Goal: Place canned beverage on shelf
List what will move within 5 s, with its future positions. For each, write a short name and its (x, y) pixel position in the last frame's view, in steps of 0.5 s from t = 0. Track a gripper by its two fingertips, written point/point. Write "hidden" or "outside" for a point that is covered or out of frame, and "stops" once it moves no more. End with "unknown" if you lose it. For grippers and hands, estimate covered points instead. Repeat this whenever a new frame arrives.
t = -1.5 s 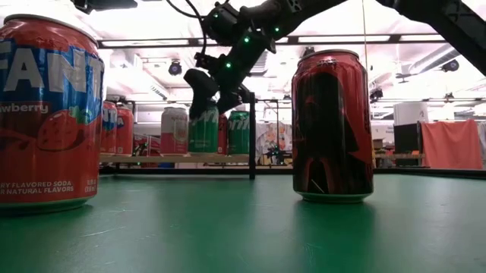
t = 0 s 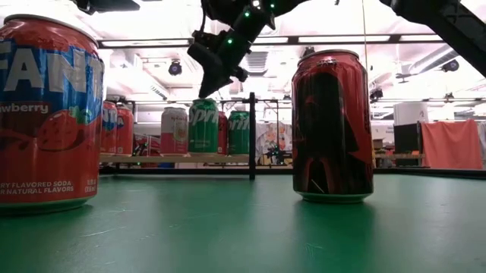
green Sprite can: (204, 127) (215, 128) (218, 128) (224, 128) (232, 129) (235, 129) stops
robot's right gripper: (201, 98)/(201, 98) (215, 104)/(216, 104) (208, 89)/(209, 89) (214, 102)/(214, 102) (225, 106)/(225, 106) (219, 91)/(219, 91) (223, 99)/(223, 99) (230, 105)/(230, 105) (225, 103)/(226, 103) (229, 106)/(229, 106) (231, 106)/(231, 106)

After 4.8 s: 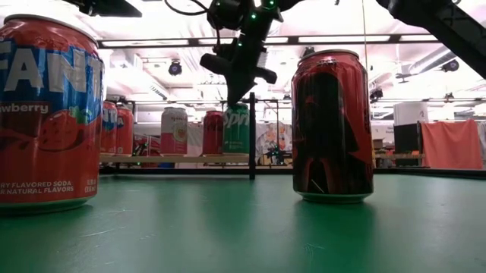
robot's left gripper: (143, 15)/(143, 15) (143, 15)/(143, 15) (143, 15)/(143, 15) (143, 15)/(143, 15) (143, 15)/(143, 15) (143, 15)/(143, 15) (146, 14)/(146, 14) outside outside outside outside
robot's right gripper: (231, 107)/(231, 107) (226, 97)/(227, 97) (234, 100)/(234, 100) (237, 110)/(237, 110) (235, 109)/(236, 109) (227, 79)/(227, 79) (216, 20)/(216, 20) (234, 19)/(234, 19) (269, 26)/(269, 26) (284, 24)/(284, 24) (332, 30)/(332, 30)

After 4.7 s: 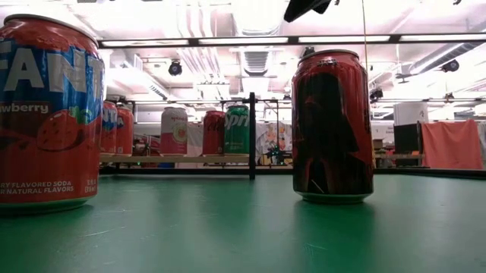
robot's right gripper: (288, 20)/(288, 20) (372, 38)/(372, 38) outside outside outside outside outside outside outside outside outside

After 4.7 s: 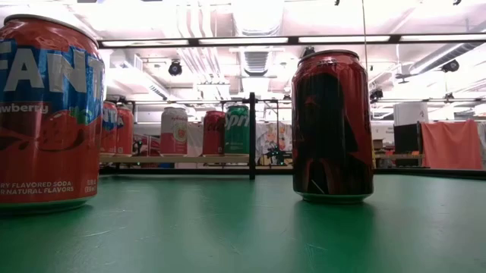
red Coca-Cola can: hidden hidden hidden (333, 8) (257, 25) (237, 42) (232, 55) (236, 62) (239, 64) (237, 63) (231, 62)
robot's left gripper: outside outside outside outside outside outside (197, 34)/(201, 38) (211, 40)/(218, 42) (217, 48)/(226, 52) (217, 48)/(228, 54) (223, 65)/(237, 79)
robot's right gripper: outside outside outside outside outside/(273, 11) (239, 18)/(249, 33) (231, 37)/(246, 52) (233, 39)/(246, 54) (237, 43)/(250, 57) (237, 42)/(251, 57) (230, 35)/(245, 53)

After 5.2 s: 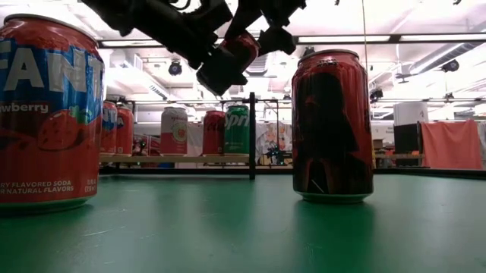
red Coca-Cola can: (228, 63) (222, 58) (198, 17) hidden (163, 1) (172, 3) (184, 5) (198, 6) (211, 8) (220, 18) (209, 60)
robot's left gripper: (230, 66)/(245, 81) (230, 62)/(240, 72) (220, 15)/(220, 10) outside outside outside outside outside outside (174, 6)/(178, 0) outside
robot's right gripper: (228, 40)/(242, 58) (222, 35)/(238, 56) outside/(245, 9) outside outside outside outside outside outside outside (188, 41)/(209, 53)

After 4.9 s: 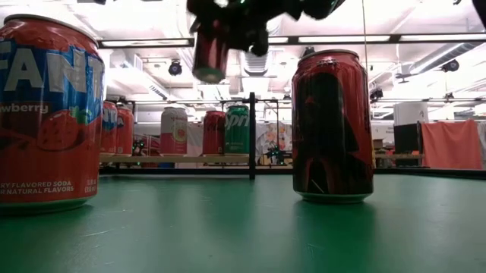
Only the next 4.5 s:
red Coca-Cola can: (211, 52) (200, 92) (198, 106) (196, 117) (197, 127) (200, 124) stops
robot's left gripper: outside outside outside outside outside outside outside outside (158, 8)/outside (184, 37)/(187, 27)
robot's right gripper: (192, 30)/(213, 43) (181, 76)/(206, 81) (183, 89)/(207, 93) (180, 97)/(204, 103) (184, 109)/(208, 114) (185, 108)/(210, 112) (183, 109)/(209, 113) (177, 84)/(204, 88) (196, 32)/(217, 32) (276, 47)/(290, 44)

